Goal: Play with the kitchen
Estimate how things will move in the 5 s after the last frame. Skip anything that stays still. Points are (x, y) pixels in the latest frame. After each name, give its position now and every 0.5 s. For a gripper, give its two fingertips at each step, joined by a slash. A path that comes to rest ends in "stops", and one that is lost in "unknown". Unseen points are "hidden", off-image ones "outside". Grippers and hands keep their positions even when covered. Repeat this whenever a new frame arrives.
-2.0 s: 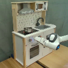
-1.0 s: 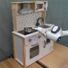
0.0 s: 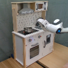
gripper: (37, 22)/(40, 26) (37, 21)/(40, 25) (38, 20)/(40, 25) (38, 19)/(41, 24) (38, 18)/(41, 23) (38, 18)/(41, 23) (38, 18)/(41, 23) (38, 18)/(42, 22) (38, 17)/(42, 22) stops

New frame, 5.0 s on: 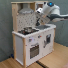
gripper: (37, 18)/(42, 22) (37, 18)/(42, 22) (36, 19)/(41, 22) (36, 21)/(41, 24) (36, 24)/(42, 26) (35, 25)/(41, 26) (34, 25)/(40, 26) (33, 25)/(39, 27) (32, 25)/(38, 27) (31, 25)/(37, 27) (30, 25)/(35, 27)

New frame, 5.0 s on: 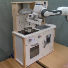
small steel pot: (28, 30) (28, 30) (28, 30) (28, 30) (28, 30) (26, 30) (25, 31) stops
gripper: (30, 25)/(35, 27) (29, 25)/(35, 27) (29, 25)/(35, 26) (30, 25)/(36, 26) (32, 28)/(37, 28) (31, 29)/(37, 29) (34, 29)/(34, 29) (34, 27)/(34, 27) (33, 27)/(33, 28) (29, 28)/(35, 29) (27, 29)/(32, 30)

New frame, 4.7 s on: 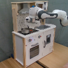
small steel pot: (25, 31) (25, 31) (25, 31) (25, 30) (26, 30) (28, 28) (30, 27) (33, 26) (35, 25) (36, 26) (38, 26)
gripper: (28, 28)/(34, 29) (26, 29)/(32, 30) (26, 31)/(31, 31) (28, 31)/(28, 31) (30, 30)/(30, 30) (32, 27)/(32, 27) (35, 27)/(35, 27) (37, 26)/(37, 26) (39, 25)/(39, 25) (41, 25)/(41, 25) (42, 26)/(42, 26)

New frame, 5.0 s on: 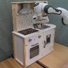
small steel pot: (38, 26) (39, 27) (40, 27) (41, 27) (42, 28) (43, 27) (44, 27) (45, 25) (44, 25) (44, 26) (43, 27)
gripper: (42, 26)/(42, 26) (43, 26)/(43, 26) (45, 27)/(45, 27) (46, 28)/(46, 28) (46, 28)/(46, 28) (47, 27)/(47, 27) (48, 27)/(48, 27) (48, 26)/(48, 26) (47, 26)/(47, 26) (46, 27)/(46, 27) (44, 27)/(48, 28)

